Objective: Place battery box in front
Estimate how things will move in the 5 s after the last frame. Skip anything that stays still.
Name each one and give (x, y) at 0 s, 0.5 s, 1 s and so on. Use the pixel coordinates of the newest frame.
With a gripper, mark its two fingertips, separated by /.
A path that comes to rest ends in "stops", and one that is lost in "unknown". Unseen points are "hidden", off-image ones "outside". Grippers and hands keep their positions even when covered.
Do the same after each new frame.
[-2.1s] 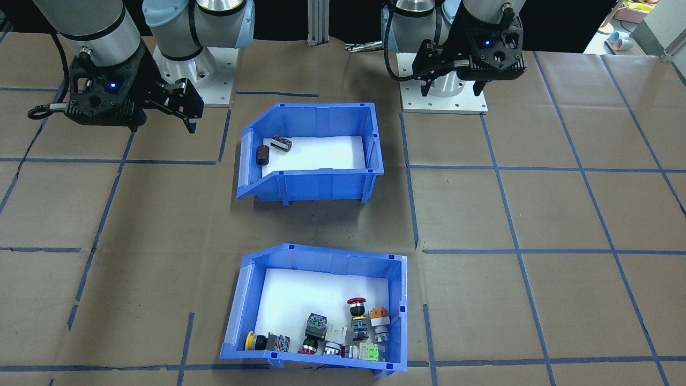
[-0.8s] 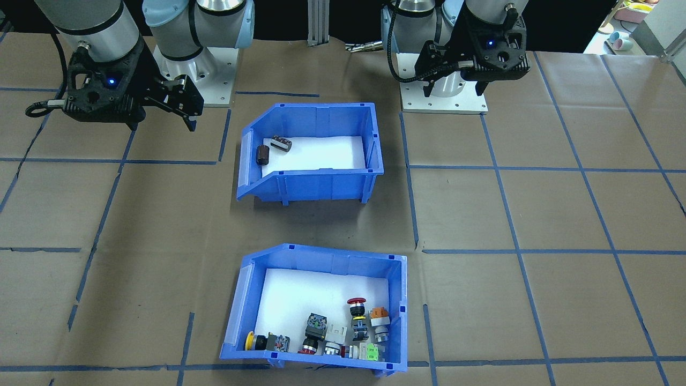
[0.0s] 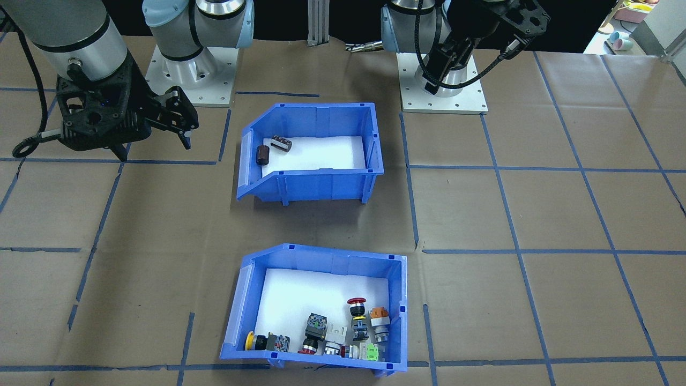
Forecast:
blue bin with batteries: (311, 153) (311, 153) (311, 153) (311, 153) (311, 153) (311, 153) (311, 153) (311, 153) (314, 152) (318, 150) (335, 151)
blue bin with push buttons: (317, 308) (317, 308) (317, 308) (317, 308) (317, 308) (317, 308) (317, 308) (317, 308) (307, 314) (297, 321) (257, 331)
left gripper: (188, 148)/(123, 160) (234, 187)/(193, 200) (281, 227)/(263, 240) (313, 251)/(308, 264) (330, 259)/(325, 273) (346, 268)/(343, 281) (350, 276)/(347, 287) (347, 284)/(345, 292) (335, 284)/(333, 290) (323, 283)/(321, 289) (278, 291)/(275, 297)
right gripper: (431, 92)/(463, 73) (407, 96)/(429, 80) (382, 100)/(395, 87) (363, 101)/(370, 89) (349, 98)/(355, 87) (334, 95)/(340, 84) (330, 101)/(334, 92) (330, 109)/(332, 103) (332, 107)/(334, 101) (334, 104)/(337, 99) (348, 106)/(351, 101)

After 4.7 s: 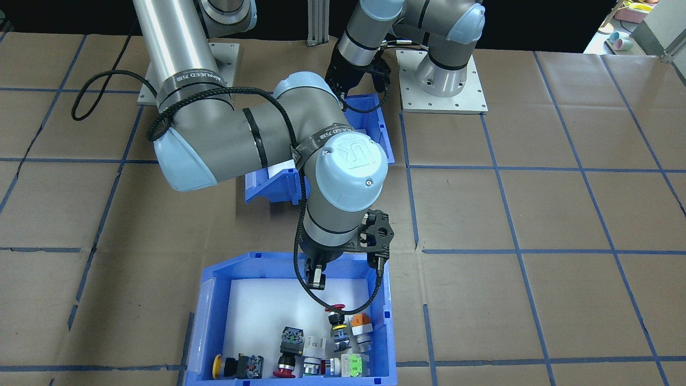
blue bin with batteries: (319, 149) (349, 152) (379, 156) (384, 179) (362, 224) (340, 269) (323, 297) (313, 304) (305, 309) stops
blue bin with push buttons: (293, 324) (222, 337) (152, 350) (112, 333) (103, 284) (94, 235) (91, 205) (96, 204) (102, 201) (113, 190) (125, 179)
left gripper: (317, 283)/(315, 288) (240, 299)/(236, 305) (162, 316)/(157, 322) (117, 297)/(112, 303) (107, 243)/(102, 248) (96, 188)/(92, 193) (92, 156)/(88, 161) (95, 155)/(92, 160) (101, 152)/(98, 158) (115, 142)/(112, 148) (129, 132)/(126, 137)
right gripper: (336, 103)/(338, 98) (361, 110)/(364, 104) (386, 117)/(390, 110) (391, 141)/(395, 135) (374, 185)/(378, 178) (357, 228)/(361, 221) (343, 256)/(348, 249) (334, 263)/(339, 256) (332, 264)/(337, 256) (361, 239)/(371, 228) (389, 214)/(405, 200)

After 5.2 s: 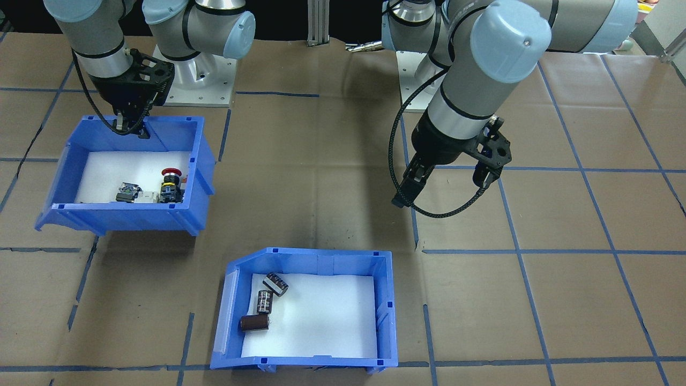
blue bin with push buttons: (129, 176) (169, 167) (206, 162) (240, 159) (271, 157) (284, 158) stops
left gripper: (134, 129)/(131, 134) (178, 124)/(176, 129) (216, 121)/(215, 127) (251, 120)/(250, 125) (283, 118)/(283, 124) (295, 120)/(295, 126) (287, 117)/(281, 128) (269, 114)/(256, 129) (246, 112)/(223, 133) (202, 118)/(159, 142) (197, 125)/(148, 139)
right gripper: (399, 206)/(416, 191) (410, 157)/(450, 144) (415, 121)/(465, 116) (415, 95)/(468, 99) (416, 71)/(469, 85) (414, 77)/(467, 90) stops

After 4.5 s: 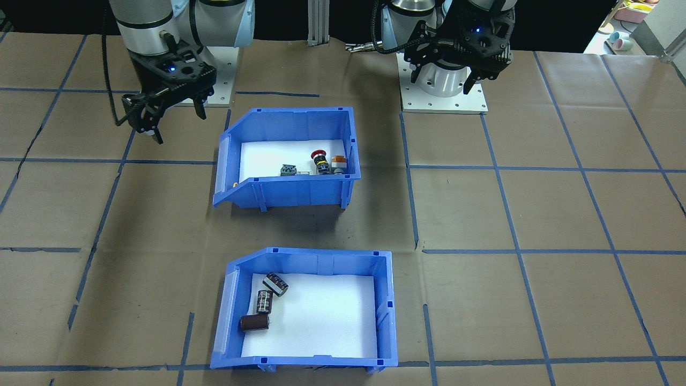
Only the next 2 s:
left gripper: (203, 118)/(160, 143) (197, 124)/(149, 139) (191, 131)/(138, 136) (189, 133)/(132, 133) (189, 132)/(131, 130)

